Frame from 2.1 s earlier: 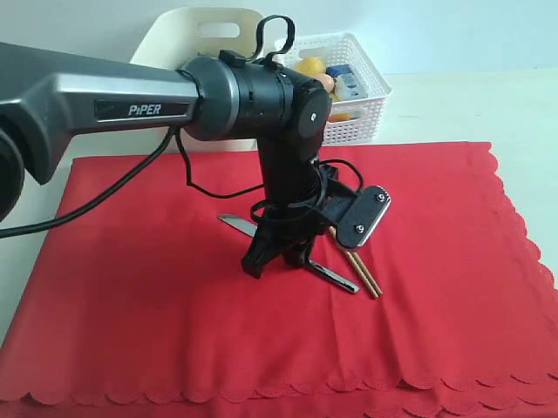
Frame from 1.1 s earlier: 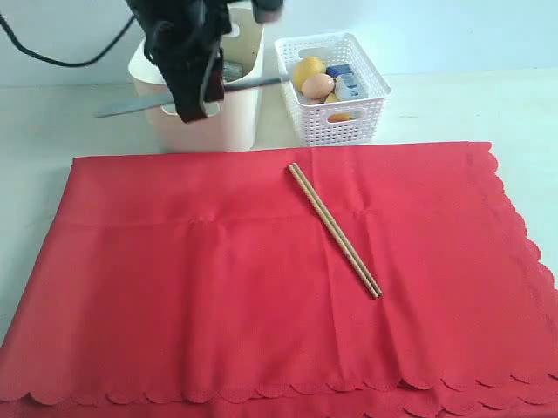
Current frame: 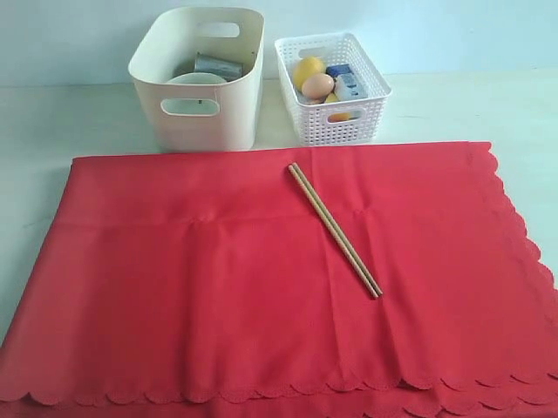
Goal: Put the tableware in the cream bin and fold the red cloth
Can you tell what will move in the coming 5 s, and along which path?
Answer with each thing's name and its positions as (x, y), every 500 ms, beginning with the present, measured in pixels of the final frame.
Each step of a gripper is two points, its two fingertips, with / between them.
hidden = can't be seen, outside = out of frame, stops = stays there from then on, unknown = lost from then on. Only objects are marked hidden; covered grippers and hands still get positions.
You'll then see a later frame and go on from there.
silver table knife: hidden (155, 7) (183, 44) hidden hidden hidden hidden hidden hidden hidden hidden
robot's right gripper: outside outside outside outside outside outside outside (404, 144)/(404, 144) (336, 193)/(349, 186) (320, 213)/(341, 203) (320, 229)/(342, 218)

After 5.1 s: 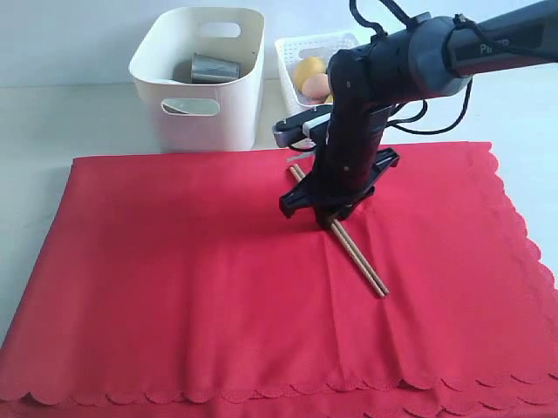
wooden chopstick: (337, 232) (330, 169) (245, 17) (189, 19) (190, 19) (171, 52) hidden (206, 64) (209, 82) hidden hidden
wooden chopstick: (341, 229) (335, 167) (250, 17) (195, 19) (196, 19) (176, 52) hidden (235, 70) (239, 64) hidden hidden
robot's right gripper: (321, 228)/(341, 218) (316, 166)/(328, 161) outside outside outside outside (165, 27)/(194, 20) outside outside outside (74, 257)/(74, 257)

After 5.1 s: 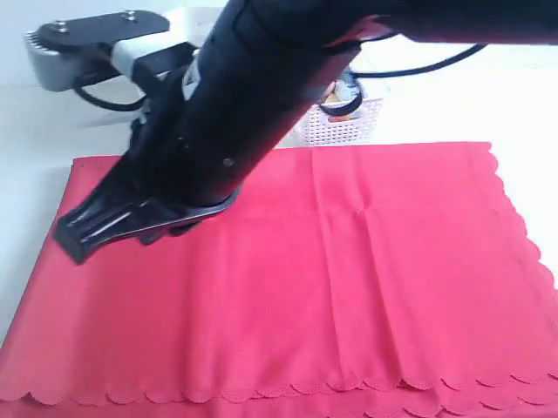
red scalloped cloth: (284, 284) (284, 284) (284, 284) (284, 284) (284, 284) (284, 284) (284, 284) (281, 283) (278, 283) (275, 282) (248, 284)
robot's left gripper: outside outside outside (38, 253)/(39, 252) outside/(8, 262) outside/(34, 262) (29, 290)/(62, 275) (38, 287)/(77, 266) (65, 295)/(97, 271) (76, 283)/(77, 282) (20, 267)/(22, 266)
robot's right gripper: (136, 238)/(137, 238) (299, 152)/(299, 151) (415, 185)/(415, 185) (465, 202)/(465, 202) (468, 234)/(469, 234) (481, 246)/(481, 246) (482, 259)/(482, 259) (479, 258)/(479, 258) (478, 258)/(478, 258) (472, 258)/(472, 258) (424, 266)/(424, 266)

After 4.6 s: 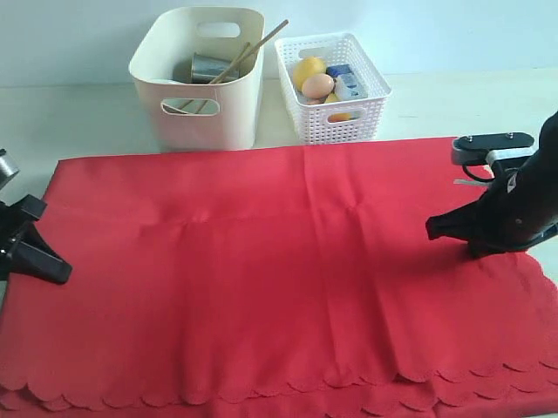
red scalloped cloth: (275, 282) (243, 284) (242, 286) (284, 286) (317, 287) (328, 289) (334, 292) stops
robot's left gripper: (68, 280)/(70, 279) (13, 258)/(15, 258) (79, 212)/(81, 212) (206, 192)/(208, 192) (312, 230)/(315, 230) (354, 248)/(364, 245) (312, 196)/(366, 182) (195, 157)/(244, 153) (229, 199)/(277, 179) (283, 239)/(331, 216) (375, 142)/(397, 75)
robot's right gripper: (470, 258)/(471, 258) (413, 270)/(414, 270) (397, 278)/(397, 278) (397, 277)/(397, 277) (400, 280)/(401, 280) (487, 199)/(487, 199) (497, 197)/(498, 197) (498, 198)/(498, 197) (491, 189)/(492, 189) stops

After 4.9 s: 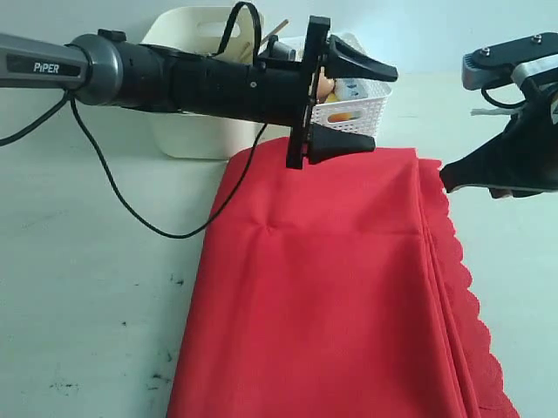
red scalloped cloth: (336, 288) (336, 288) (336, 288) (336, 288) (336, 288) (359, 288) (399, 289) (443, 275) (480, 235) (466, 193) (467, 190)
robot's left gripper: (379, 144)/(400, 77) (317, 147)/(336, 120) (233, 116)/(233, 116) (149, 119)/(149, 120) (35, 114)/(35, 114) outside outside outside outside outside outside
robot's right gripper: (492, 190)/(492, 190) (473, 201)/(473, 201) (414, 214)/(414, 214) (315, 256)/(316, 255) (284, 249)/(284, 249) (302, 259)/(303, 259) (337, 259)/(338, 259) (455, 257)/(456, 257) (471, 206)/(471, 206) (451, 161)/(451, 161) (508, 178)/(509, 178)

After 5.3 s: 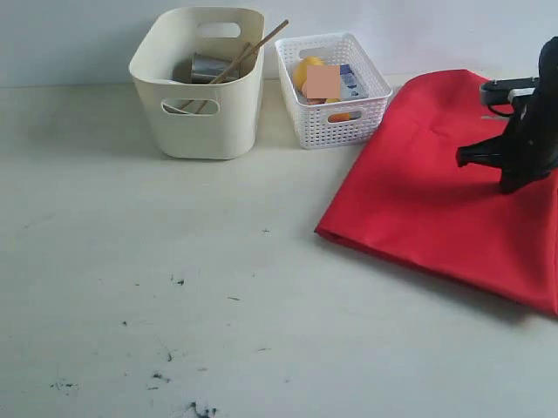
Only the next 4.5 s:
red scalloped cloth: (468, 190) (482, 153) (479, 146) (473, 144) stops
robot's right gripper: (503, 193)/(504, 193) (518, 167)/(518, 167) (491, 141)/(491, 141) (455, 140)/(455, 140) (472, 134)/(472, 134) (470, 60)/(471, 60) outside outside outside outside

